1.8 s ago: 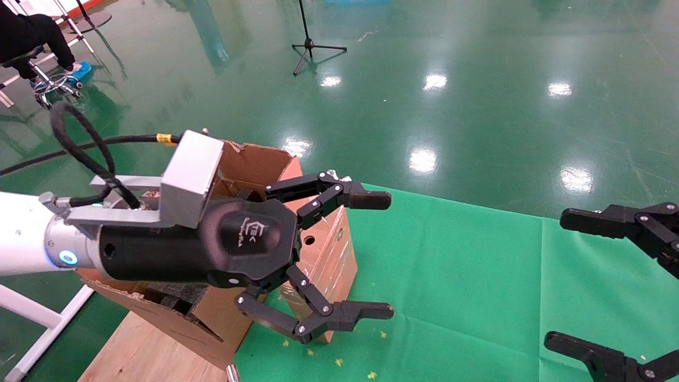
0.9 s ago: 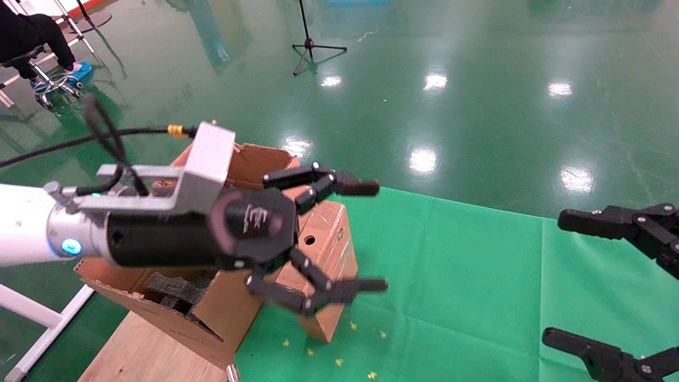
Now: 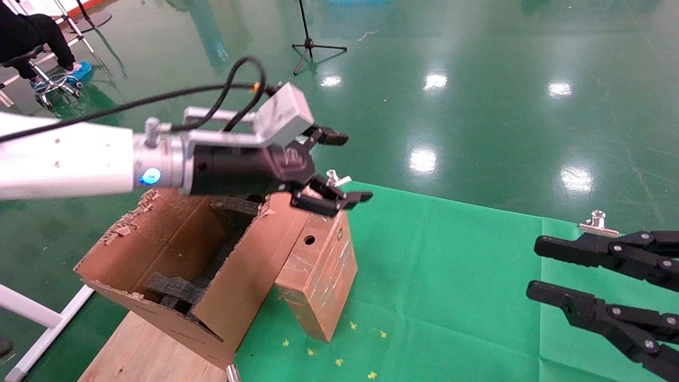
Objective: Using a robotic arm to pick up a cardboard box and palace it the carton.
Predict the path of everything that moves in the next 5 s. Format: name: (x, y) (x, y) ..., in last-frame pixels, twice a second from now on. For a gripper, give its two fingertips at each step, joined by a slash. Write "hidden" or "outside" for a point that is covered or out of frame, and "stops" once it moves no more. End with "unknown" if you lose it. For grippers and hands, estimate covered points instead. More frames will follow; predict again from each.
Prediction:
small taped cardboard box: (316, 272) (316, 272) (316, 272) (316, 272) (317, 271) (318, 270) (317, 171) (209, 145) (169, 197) (165, 219) (165, 231)
robot's left gripper: (362, 207)/(348, 157) (350, 210)/(325, 179) (341, 234)/(312, 208) (342, 252)/(314, 225) (342, 250)/(315, 226) (341, 246)/(321, 227) (317, 150)/(306, 141) (201, 109)/(192, 100) (176, 175)/(169, 169) (164, 201)/(157, 196) (170, 211)/(162, 206)
robot's right gripper: (628, 341)/(636, 280) (624, 316)/(626, 299) (624, 310)/(625, 304) (624, 310)/(625, 303) (624, 319)/(628, 295) (629, 342)/(637, 279) (645, 375)/(657, 263) outside/(666, 259) stops

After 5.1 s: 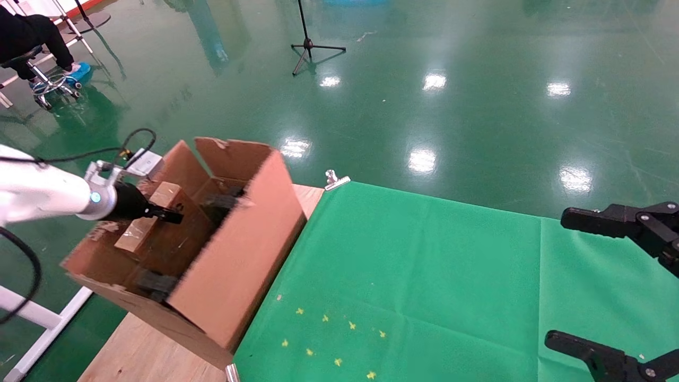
small taped cardboard box: (165, 233) (177, 250) (181, 254) (197, 262) (205, 271) stops
robot's left gripper: (171, 213)/(164, 209) (184, 236)/(177, 232) (190, 238)/(182, 235) (193, 225)/(182, 221) (205, 161)/(183, 152) (225, 152)/(198, 135) (275, 159)/(251, 135) (321, 181)/(303, 145) (355, 226)/(345, 170) (372, 310)/(376, 218) (372, 330)/(379, 229)

